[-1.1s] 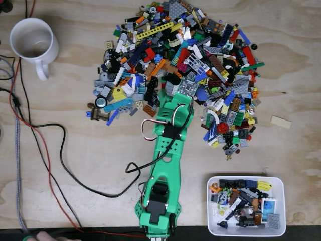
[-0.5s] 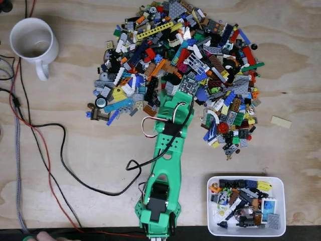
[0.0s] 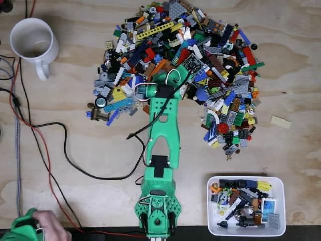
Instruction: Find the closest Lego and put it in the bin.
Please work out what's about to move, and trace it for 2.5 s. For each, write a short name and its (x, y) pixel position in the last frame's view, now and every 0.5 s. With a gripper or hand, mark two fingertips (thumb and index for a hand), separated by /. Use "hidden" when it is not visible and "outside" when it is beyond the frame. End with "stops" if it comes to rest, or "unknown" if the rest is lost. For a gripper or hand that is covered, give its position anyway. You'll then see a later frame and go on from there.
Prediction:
human hand: (39, 233)/(33, 214) (49, 223)/(44, 206) (54, 215)/(50, 201) (50, 222)/(47, 207) outside outside
gripper: (169, 98)/(163, 88) (172, 98)/(170, 89) (173, 92)/(171, 84) (174, 91)/(173, 90) (189, 95)/(188, 94) (259, 167)/(259, 165)

